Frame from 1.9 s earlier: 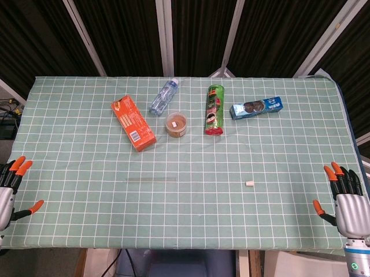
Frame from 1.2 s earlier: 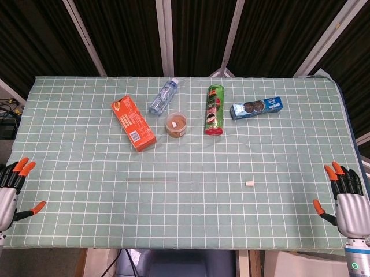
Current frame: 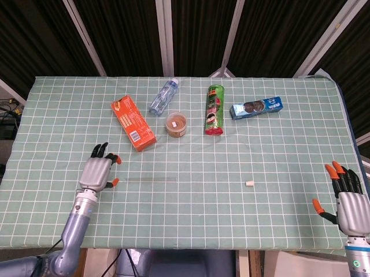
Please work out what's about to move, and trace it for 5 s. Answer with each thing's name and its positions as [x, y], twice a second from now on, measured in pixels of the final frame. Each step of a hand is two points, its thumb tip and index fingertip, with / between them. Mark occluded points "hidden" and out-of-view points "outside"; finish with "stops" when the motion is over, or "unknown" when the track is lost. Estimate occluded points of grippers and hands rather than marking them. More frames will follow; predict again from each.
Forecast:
clear glass test tube: [151, 179] [151, 179] [151, 179] [151, 179] [151, 179] [153, 178] [152, 168] [145, 152] [140, 148] stops
left robot hand: [118, 179]/[120, 163] [139, 181]/[142, 167] [143, 182]/[145, 172] [145, 183]/[146, 175] [145, 182]/[146, 176] [147, 181]/[148, 175] [146, 171]/[147, 165] [138, 157]/[138, 146] [132, 151]/[131, 143] [129, 152]/[127, 143] [129, 151]/[128, 143]
right robot hand: [314, 199]/[326, 164] [314, 200]/[326, 165] [314, 200]/[327, 165] [314, 200]/[327, 165] [314, 200]/[327, 165] [314, 200]/[327, 166] [313, 201]/[325, 167] [293, 193]/[294, 164] [261, 184]/[258, 170] [256, 187]/[251, 175] [255, 187]/[251, 177]

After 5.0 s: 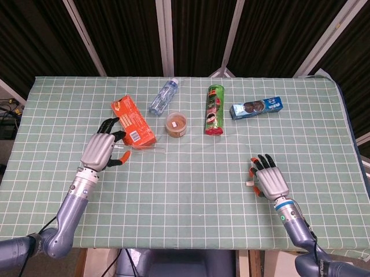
clear glass test tube: [138, 148] [138, 148] [136, 148] [137, 148] [147, 146] [165, 145] [175, 144] [175, 143] [175, 145] [177, 146] [180, 146]
small white stopper: [250, 184] [250, 184] [250, 184] [249, 182] [252, 167] [252, 143] [236, 138] [220, 138] [215, 139] stops
left robot hand: [129, 151]/[128, 143] [130, 151]/[128, 143] [128, 151]/[127, 143] [129, 151]/[127, 143] [140, 149]/[137, 143] [162, 149]/[162, 143] [171, 148]/[170, 143] [171, 149]/[169, 144] [172, 151]/[171, 146] [174, 151]/[172, 146] [175, 152]/[174, 147]
right robot hand: [255, 187]/[251, 177] [254, 187]/[251, 178] [254, 186]/[251, 179] [253, 185]/[251, 178] [255, 170]/[255, 163] [255, 146]/[255, 139] [241, 142]/[236, 134] [226, 142]/[219, 134] [221, 142]/[214, 134] stops

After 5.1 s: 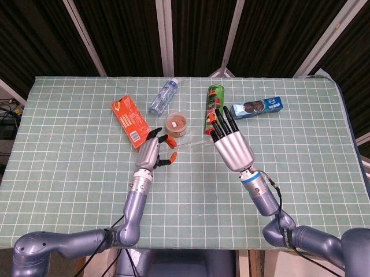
clear glass test tube: [180, 146] [182, 146] [184, 147] [186, 148] [187, 148] [188, 147] [187, 148] [185, 156] [179, 169] [173, 177] [171, 178]
small white stopper: [213, 141] [212, 141] [212, 142] [212, 142] [212, 143] [213, 143] [214, 145] [212, 155] [205, 170] [200, 177] [198, 179]
left robot hand: [176, 152]/[175, 147] [177, 152]/[176, 147] [179, 153]/[177, 148] [180, 153]/[178, 149] [181, 153]/[179, 148] [182, 153]/[180, 148] [182, 153]/[180, 148] [179, 159]/[178, 154] [174, 171]/[173, 165] [168, 176]/[168, 167] [162, 177]/[163, 159]
right robot hand: [219, 144]/[212, 135] [217, 144]/[210, 135] [217, 145]/[209, 136] [217, 145]/[209, 136] [217, 146]/[209, 136] [217, 146]/[209, 135] [221, 146]/[210, 129] [235, 146]/[220, 117] [250, 144]/[236, 111] [256, 145]/[244, 113] [258, 148]/[252, 118]

